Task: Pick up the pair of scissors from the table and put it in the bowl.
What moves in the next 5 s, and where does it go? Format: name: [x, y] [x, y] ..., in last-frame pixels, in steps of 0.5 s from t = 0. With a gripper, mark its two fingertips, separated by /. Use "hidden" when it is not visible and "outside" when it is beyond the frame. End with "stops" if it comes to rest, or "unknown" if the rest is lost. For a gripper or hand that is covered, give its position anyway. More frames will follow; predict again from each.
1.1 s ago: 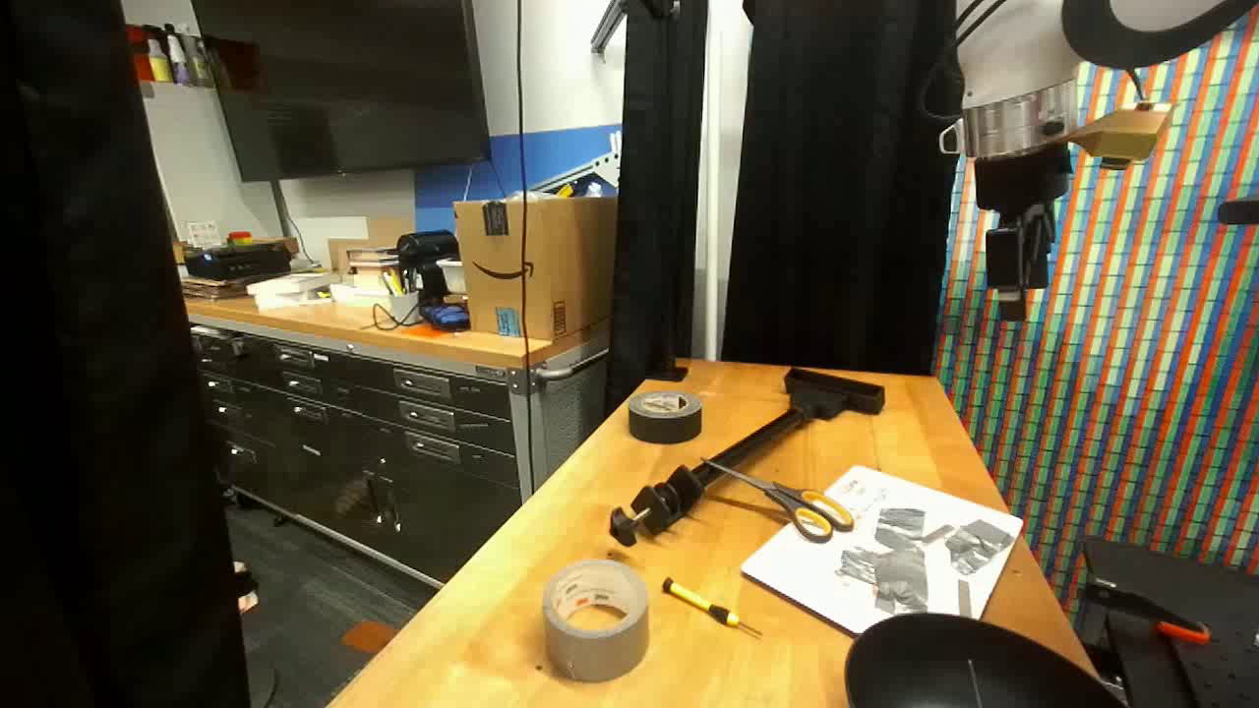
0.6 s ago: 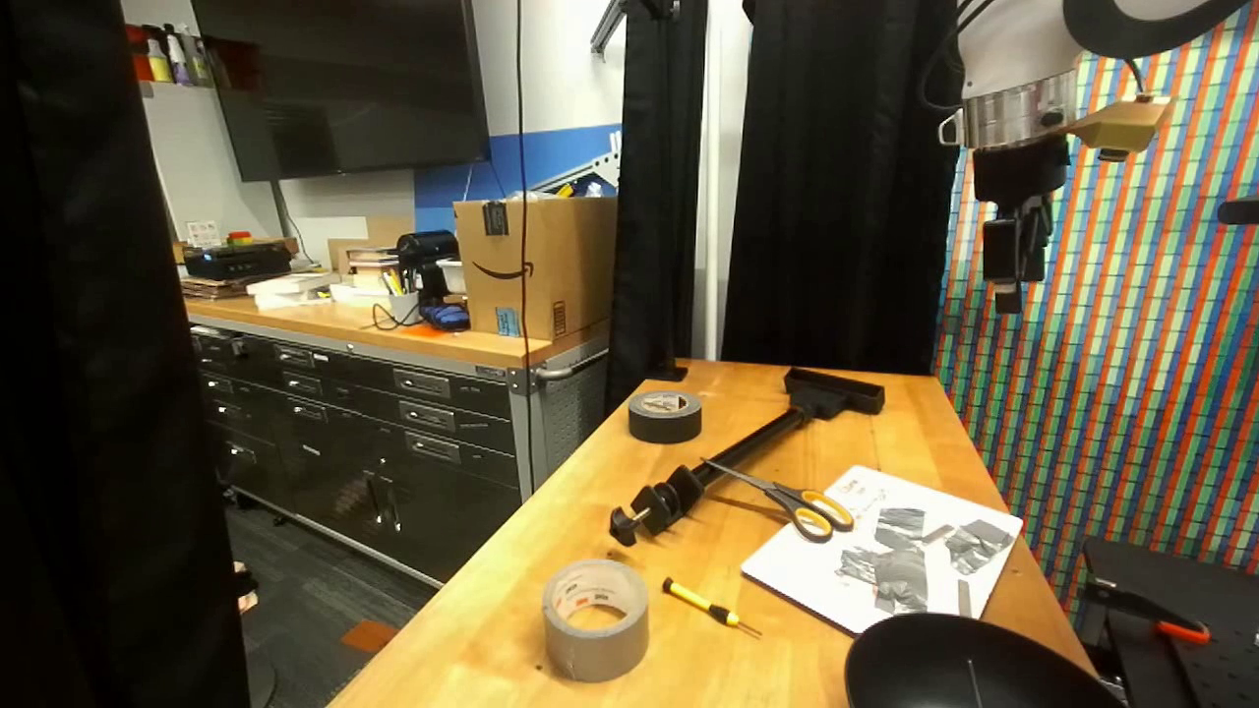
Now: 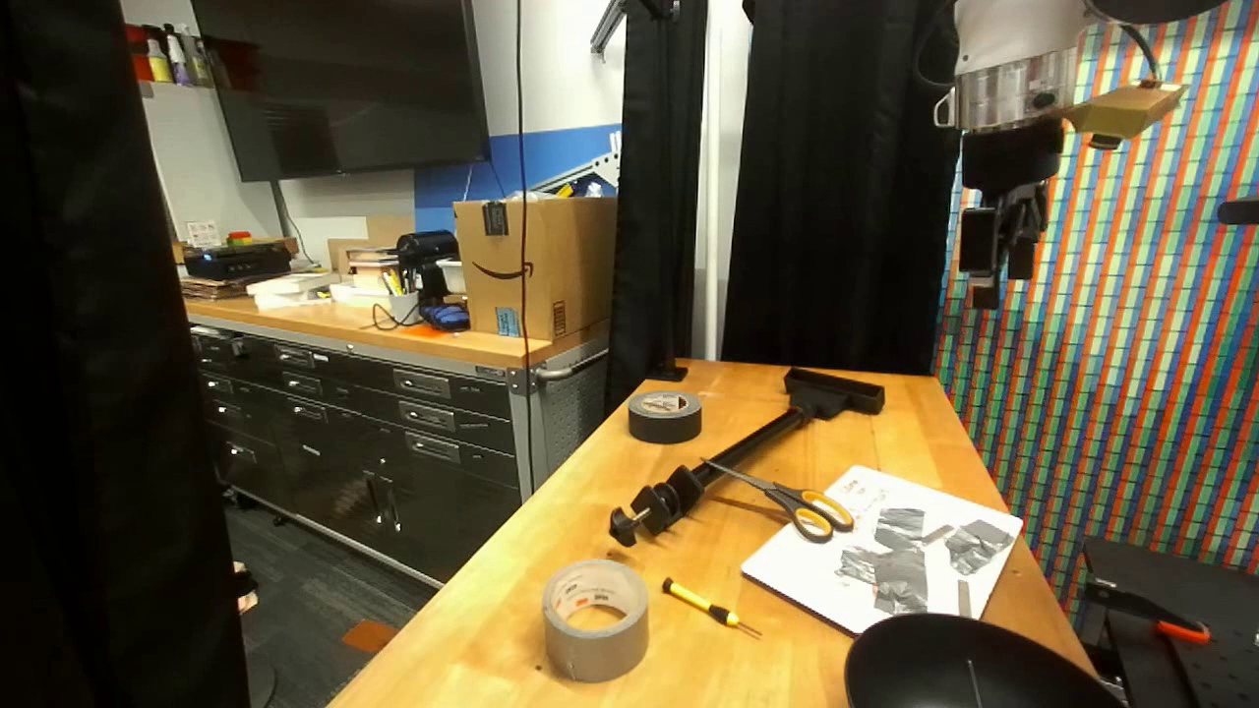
scissors with yellow and grey handles: [793, 503] [793, 503] [793, 503] [793, 503] [793, 503] [793, 503] [795, 503] [803, 496] [817, 480] [859, 431] [909, 412]
gripper: [1018, 278]/[987, 306] [939, 301]/[892, 322] [860, 369]/[811, 388] [818, 423]/[772, 447] [789, 458]/[745, 485] [785, 478]/[742, 505] [775, 491]/[748, 509] [765, 497]/[761, 500] [791, 470]/[787, 473] [834, 407]/[830, 411] [874, 385]/[870, 388]

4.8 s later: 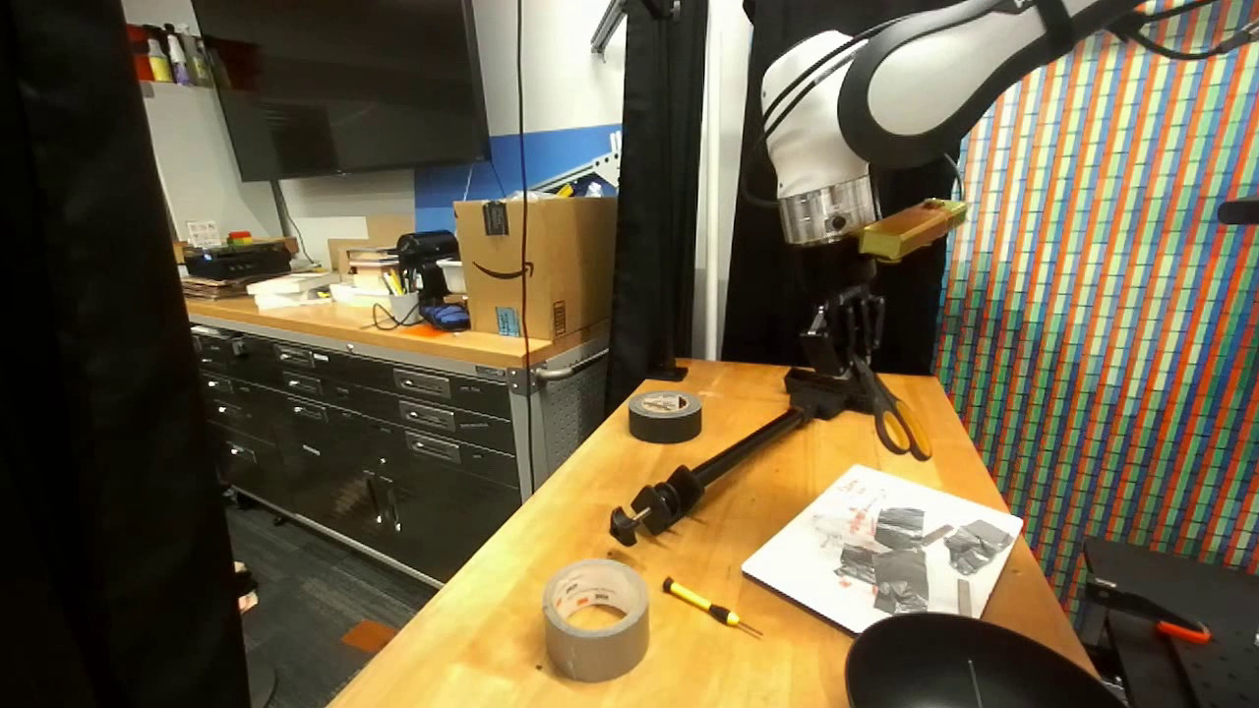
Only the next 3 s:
scissors with yellow and grey handles: [889, 409] [940, 418] [995, 472] [1023, 554] [1035, 606] [1032, 615] [954, 692]
gripper: [858, 389]/[854, 392] [895, 390]/[891, 393] [930, 431]/[925, 435] [957, 506]/[951, 510] [967, 551]/[961, 555] [971, 558]/[962, 564] [980, 554]/[955, 569]

